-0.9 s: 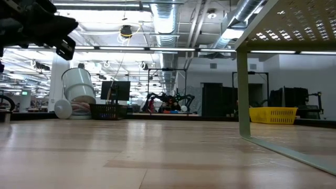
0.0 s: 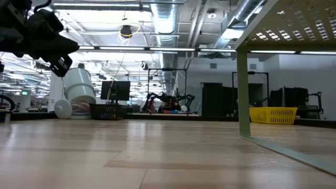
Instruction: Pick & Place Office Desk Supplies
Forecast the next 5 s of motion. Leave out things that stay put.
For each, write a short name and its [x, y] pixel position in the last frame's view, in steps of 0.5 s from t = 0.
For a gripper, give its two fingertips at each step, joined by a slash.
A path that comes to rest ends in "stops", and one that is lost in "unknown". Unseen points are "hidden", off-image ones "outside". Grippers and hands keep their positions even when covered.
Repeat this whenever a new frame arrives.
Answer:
robot's left gripper: [79, 49]/[77, 47] [85, 53]/[85, 51] [85, 52]/[85, 51] [85, 52]/[85, 51] [85, 52]/[85, 51] [85, 53]/[85, 51] [85, 53]/[85, 51] [92, 49]/[92, 48] [86, 41]/[86, 39] stops
robot's right gripper: outside outside outside [259, 9]/[249, 22] [279, 31]/[268, 40] [276, 38]/[267, 47] [275, 39]/[266, 51] stops

